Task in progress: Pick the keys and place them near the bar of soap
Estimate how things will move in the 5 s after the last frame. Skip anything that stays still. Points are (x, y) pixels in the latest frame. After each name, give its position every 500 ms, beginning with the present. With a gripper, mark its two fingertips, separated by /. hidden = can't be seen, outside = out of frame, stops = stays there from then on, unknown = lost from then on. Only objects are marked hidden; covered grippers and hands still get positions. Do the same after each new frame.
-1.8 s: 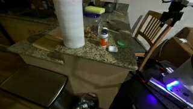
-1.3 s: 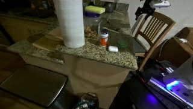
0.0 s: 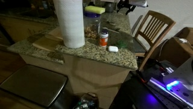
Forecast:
gripper: (126, 14)/(118, 12) (125, 17)/(117, 16) (118, 21)/(110, 22) (117, 21)/(109, 22) (116, 20)/(109, 20) (115, 23)/(107, 22) (118, 18)/(110, 18) (115, 18)/(107, 14) (112, 15)/(105, 10) (116, 20)/(108, 19) (111, 21)/(104, 21)

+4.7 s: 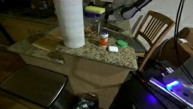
bunch of keys: (110, 23) (110, 23) (110, 23) (110, 23) (110, 23) (110, 23) (112, 22) (119, 15) (121, 26) (122, 28) (122, 28)
gripper: (114, 22)/(106, 21) (111, 21)/(103, 21) (115, 21)/(107, 22) (117, 23)/(109, 23) (114, 23)/(109, 23) (111, 23)/(110, 23) (113, 22)/(112, 22) (121, 10)/(121, 10) (135, 12)/(133, 12) (132, 20)/(125, 18) (126, 26)/(117, 24)

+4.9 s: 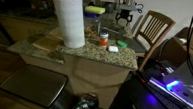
bunch of keys: (122, 28) (122, 28) (122, 28) (122, 28) (123, 28) (124, 22) (124, 18) (124, 20) (122, 26) (118, 28) (123, 26)
gripper: (126, 26)/(118, 24) (129, 24)/(121, 23) (132, 26)/(122, 27) (129, 28)/(122, 28) (126, 28)/(124, 28) (128, 24)/(127, 24) (124, 18)/(122, 18) (126, 22)/(124, 22) (124, 25)/(123, 25) (119, 31)/(118, 32) (123, 26)/(123, 26)

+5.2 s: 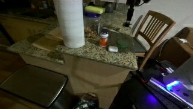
bunch of keys: (127, 25) (133, 27) (125, 35) (119, 39) (121, 37) (124, 36) (129, 37) (127, 39) (125, 44) stops
gripper: (127, 27)/(127, 27) (133, 29)/(133, 29) (125, 38)/(125, 38) (119, 40)/(120, 41) (122, 37)/(122, 37) (125, 38)/(125, 38) (130, 38)/(131, 38) (129, 37)/(129, 38) (128, 37)/(129, 38) (127, 34)/(127, 37) (117, 30)/(115, 33)

